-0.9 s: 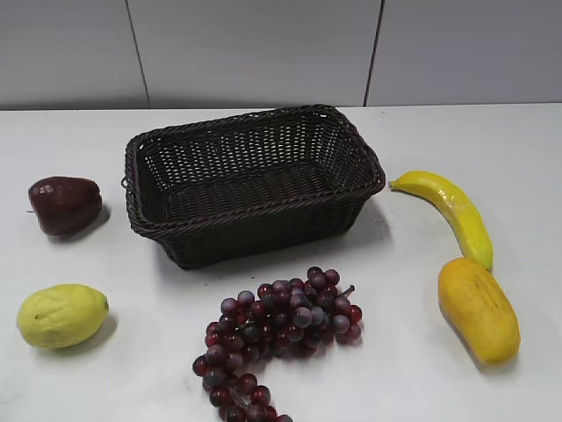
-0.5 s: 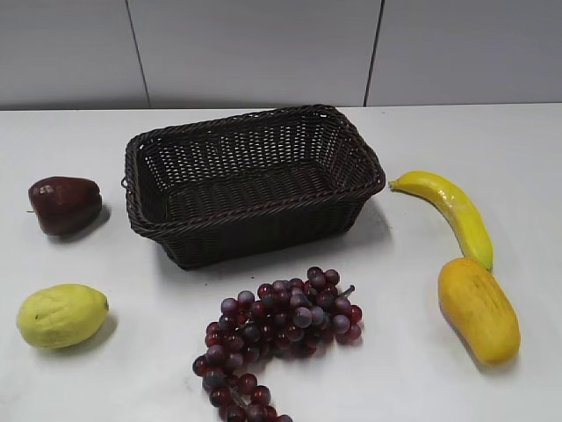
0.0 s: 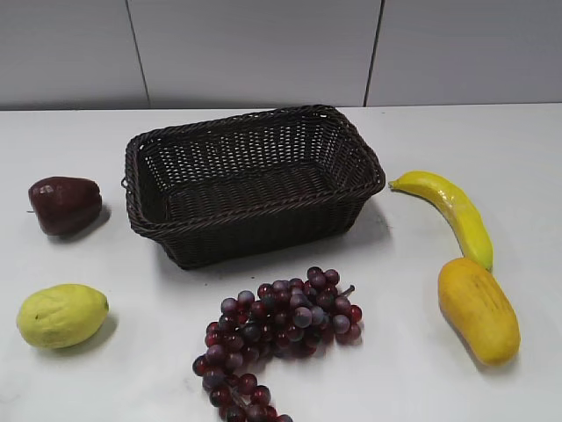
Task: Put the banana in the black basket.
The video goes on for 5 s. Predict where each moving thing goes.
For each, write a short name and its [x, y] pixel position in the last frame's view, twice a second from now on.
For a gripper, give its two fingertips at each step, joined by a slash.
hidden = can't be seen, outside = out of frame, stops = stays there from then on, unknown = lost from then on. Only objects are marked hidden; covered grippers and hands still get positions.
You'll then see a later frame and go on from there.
yellow banana: [452, 210] [452, 210] [452, 210] [452, 210] [452, 210] [452, 210] [454, 209] [453, 145] [352, 89] [297, 113] [272, 180]
robot's right gripper: outside outside outside [519, 111]/outside [454, 189]/[498, 183] [446, 208]/[486, 198] [450, 215]/[472, 210] [453, 159]/[477, 155] [365, 64]/[388, 58] [287, 116]/[308, 107] [277, 134]/[316, 117]

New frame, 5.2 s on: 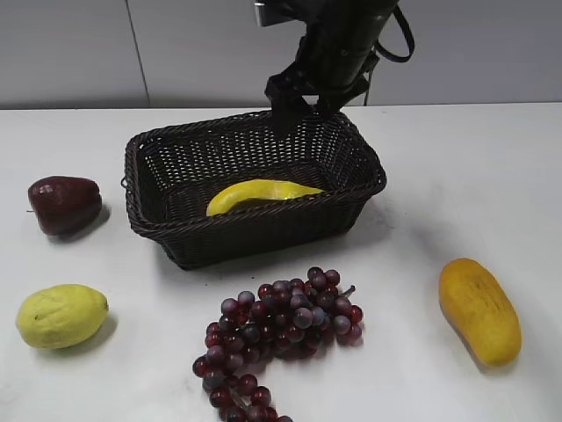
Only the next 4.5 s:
robot's right gripper: [279, 133]/[319, 115] [374, 54]/[426, 34] [540, 8]/outside outside outside outside stops

